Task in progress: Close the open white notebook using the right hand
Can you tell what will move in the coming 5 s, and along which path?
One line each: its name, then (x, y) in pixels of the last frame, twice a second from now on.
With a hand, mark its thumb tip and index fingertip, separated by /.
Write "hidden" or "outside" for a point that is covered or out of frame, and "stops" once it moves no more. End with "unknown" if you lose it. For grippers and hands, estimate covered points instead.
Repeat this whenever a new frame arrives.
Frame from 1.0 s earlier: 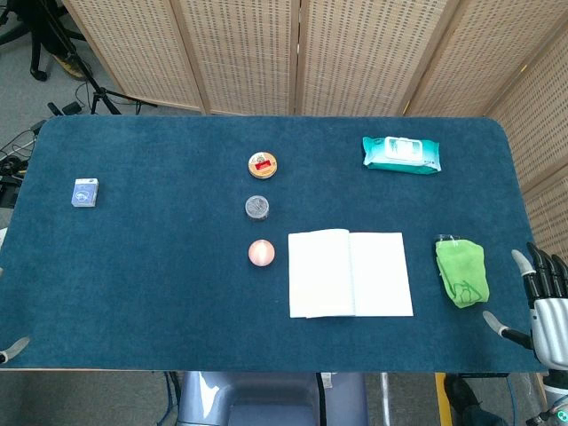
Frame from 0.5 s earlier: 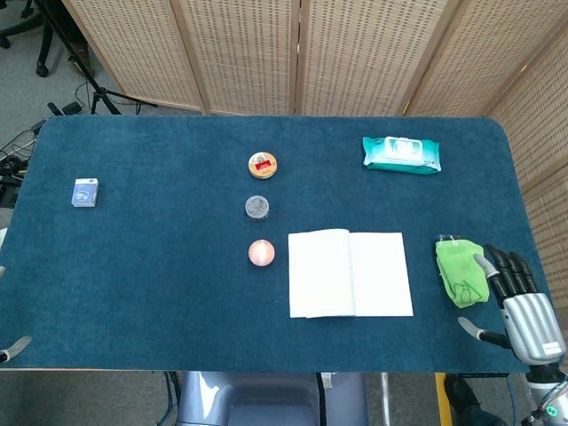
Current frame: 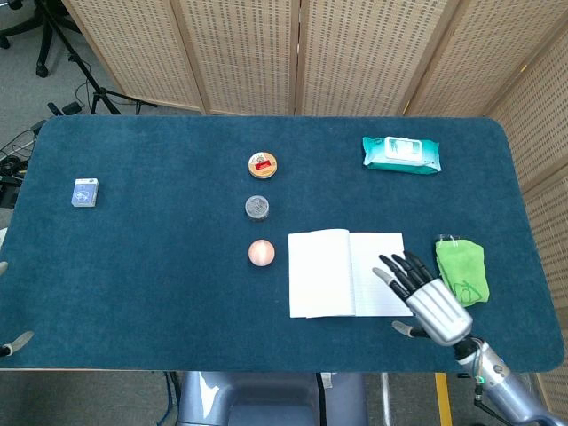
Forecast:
white notebook with yellow spine: (351, 274) (351, 274) (351, 274) (351, 273) (351, 273) (351, 273) (348, 265) (352, 257) (367, 248) (388, 247) (394, 250)
left robot hand: (33, 333)/(7, 263) (34, 330)/(9, 260) (32, 329)/(7, 259) (33, 330)/(7, 260) (32, 329)/(6, 259) (34, 330)/(10, 260) (35, 330)/(11, 260) (35, 331)/(12, 260) (36, 335)/(14, 264) (39, 339)/(17, 269) (38, 340)/(16, 269)
right robot hand: (393, 323)/(374, 269) (346, 325)/(312, 281) (324, 315)/(294, 279) (313, 311)/(291, 280) (308, 306)/(289, 280) (306, 301)/(289, 278) (306, 288)/(295, 272) (313, 278)/(302, 263) (345, 269)/(333, 241) (381, 278)/(382, 237) (404, 283)/(420, 236)

